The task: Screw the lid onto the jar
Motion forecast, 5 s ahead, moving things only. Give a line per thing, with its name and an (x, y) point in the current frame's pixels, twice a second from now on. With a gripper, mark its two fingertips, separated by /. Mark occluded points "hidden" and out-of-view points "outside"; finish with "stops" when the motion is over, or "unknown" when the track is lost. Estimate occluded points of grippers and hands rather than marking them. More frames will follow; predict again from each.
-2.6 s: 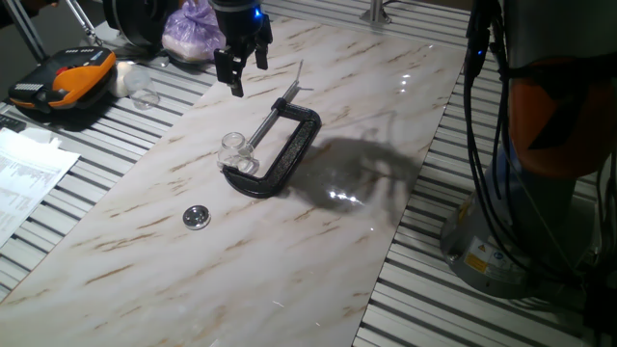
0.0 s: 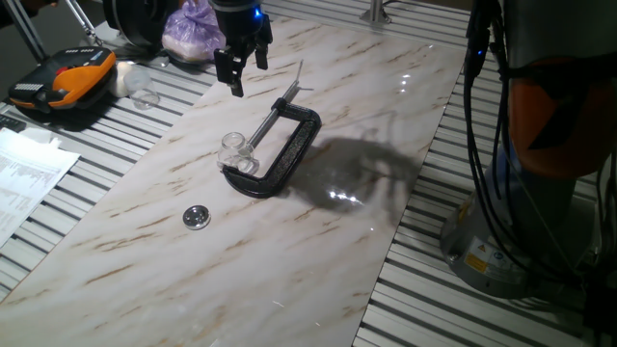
gripper: (238, 93)/(262, 68) (240, 89)/(259, 73) (246, 84)/(254, 77) (249, 79)/(249, 79) (244, 83)/(244, 83) (236, 98)/(236, 98) (230, 115)/(230, 115) (224, 128)/(224, 128) (225, 138)/(225, 138) (226, 144)/(226, 144) (229, 151)/(229, 151)

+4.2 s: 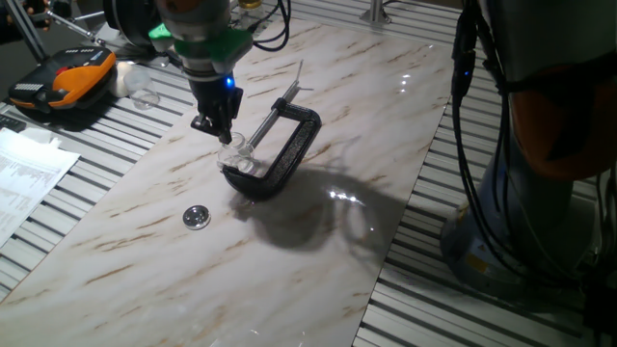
gripper: (225, 140)/(225, 140) (227, 145)/(227, 145) (229, 152)/(229, 152) (229, 152)/(229, 152) (230, 152)/(230, 152) (230, 152)/(230, 152) (223, 155)/(223, 155) (203, 162)/(203, 162) (192, 178)/(192, 178) (188, 187)/(188, 187) (187, 199)/(187, 199)

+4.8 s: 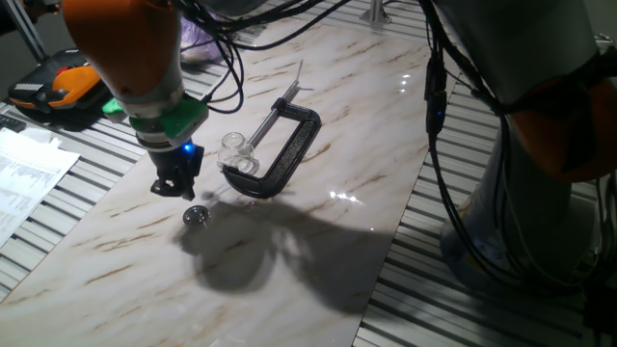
gripper: (187, 197)/(187, 197) (188, 206)/(188, 206) (189, 209)/(189, 209) (187, 211)/(191, 207) (182, 220)/(197, 203) (181, 224)/(202, 200) (183, 226)/(203, 201) (184, 226)/(205, 202) (186, 230)/(206, 206) stops

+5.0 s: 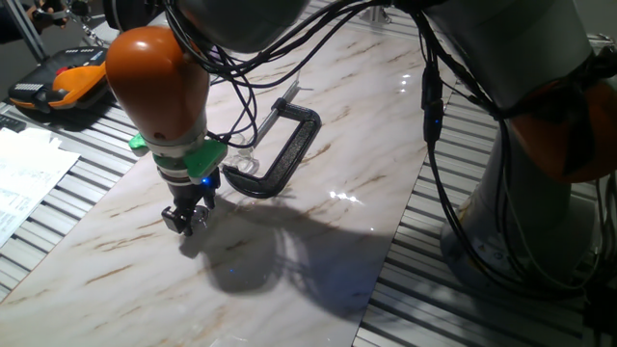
round silver metal lid: (197, 217) (196, 217) (196, 218) (196, 218) (193, 214) (192, 206) (193, 196) (196, 185) (201, 174) (210, 161) (216, 157)
gripper: (187, 230)/(207, 206) (187, 230)/(207, 206) (186, 230)/(207, 206) (189, 228)/(204, 210) (187, 224)/(202, 205) (185, 215)/(201, 196) (186, 208)/(202, 190) (189, 194)/(204, 176) (195, 183)/(209, 165) (203, 172)/(217, 155) (212, 165)/(224, 148)

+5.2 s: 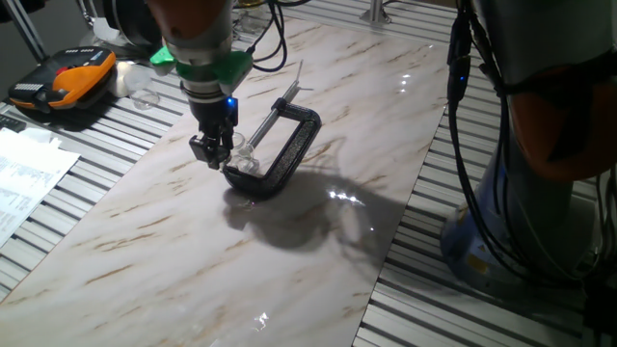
round silver metal lid: (219, 155) (219, 155) (219, 155) (219, 155) (219, 155) (218, 155) (219, 154) (220, 152) (222, 148) (224, 144) (228, 139)
gripper: (215, 165)/(227, 148) (215, 164)/(228, 148) (213, 164)/(227, 148) (214, 164)/(227, 148) (214, 164)/(227, 148) (214, 164)/(227, 148) (214, 164)/(227, 148) (214, 162)/(227, 146) (217, 156)/(229, 139) (220, 150)/(232, 134) (224, 146)/(236, 130)

